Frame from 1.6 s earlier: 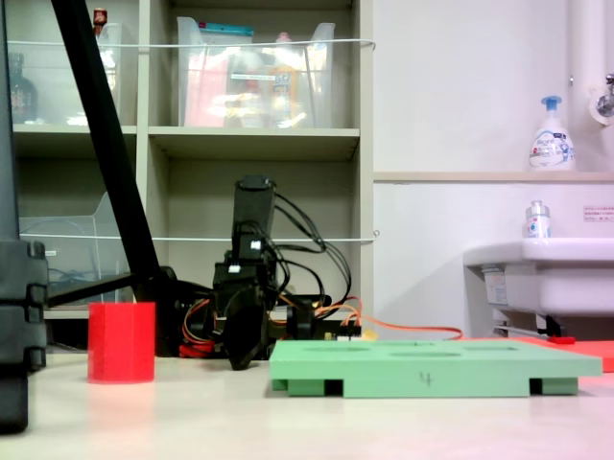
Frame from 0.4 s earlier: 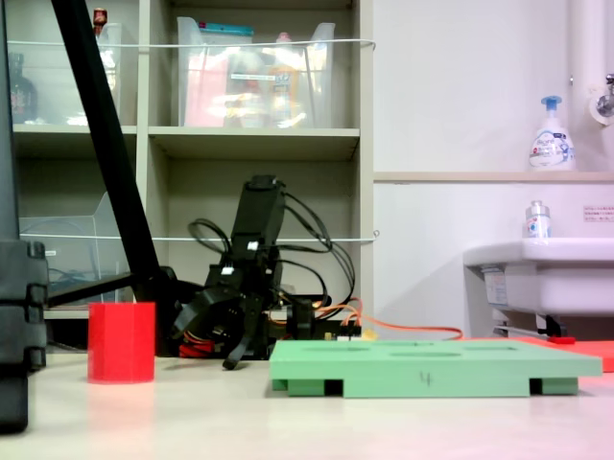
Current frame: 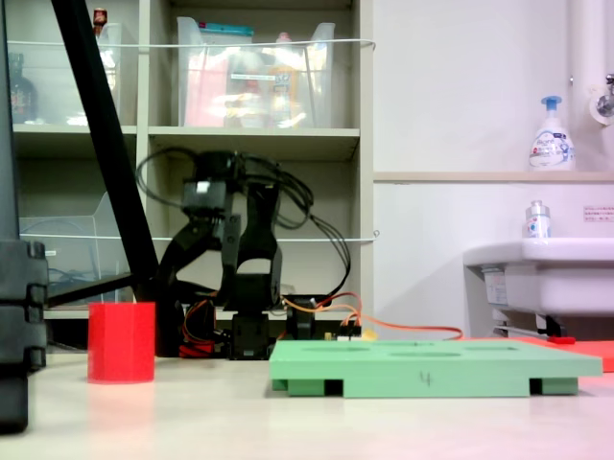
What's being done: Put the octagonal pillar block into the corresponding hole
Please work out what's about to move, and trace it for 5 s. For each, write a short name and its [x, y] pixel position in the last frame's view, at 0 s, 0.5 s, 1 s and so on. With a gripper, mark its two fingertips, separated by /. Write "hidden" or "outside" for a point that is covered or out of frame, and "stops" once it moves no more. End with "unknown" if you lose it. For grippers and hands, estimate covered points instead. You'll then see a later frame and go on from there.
red octagonal pillar block: [121, 342] [121, 342] [121, 342] [122, 341] [153, 332] [230, 314] [306, 297] [332, 292] [324, 297] [316, 301] [328, 303]
black robot gripper: [158, 290]/[222, 303] [109, 277]/[195, 308] [64, 276]/[171, 318] [59, 312]/[164, 336] [112, 315]/[195, 326] [192, 295]/[272, 305] [272, 275]/[349, 284] [299, 269]/[375, 278] [291, 274]/[366, 283] [283, 278]/[358, 287] [294, 281]/[370, 286]

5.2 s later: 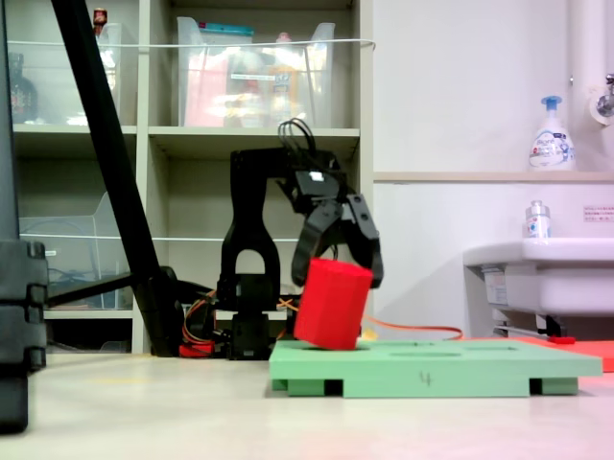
red octagonal pillar block: [333, 304] [338, 311] [341, 311] [342, 310] [339, 309] [335, 311] [339, 316] [342, 319] [339, 327] [335, 336] [334, 340]
black robot gripper: [298, 283]/[375, 286] [306, 286]/[381, 294] [310, 283]/[383, 294] [311, 277]/[383, 291] [308, 275]/[380, 289] [305, 277]/[377, 291] [309, 284]/[381, 297] [313, 288]/[385, 301] [305, 298]/[379, 308] [289, 294]/[373, 305] [259, 200]/[336, 220]

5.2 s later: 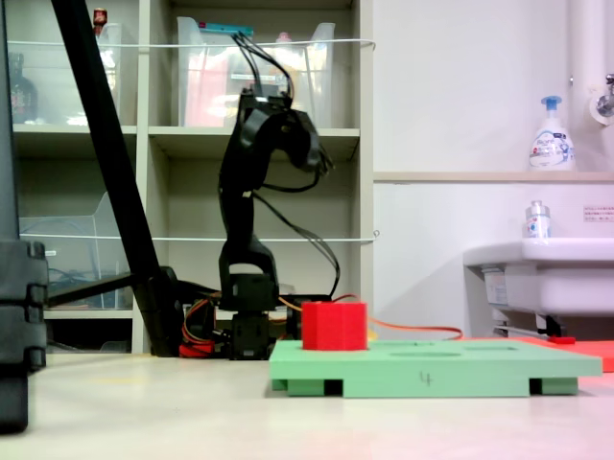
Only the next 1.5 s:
black robot gripper: [246, 141]/[314, 166] [174, 204]/[224, 255] [217, 308]/[232, 341] [234, 368]/[240, 368]

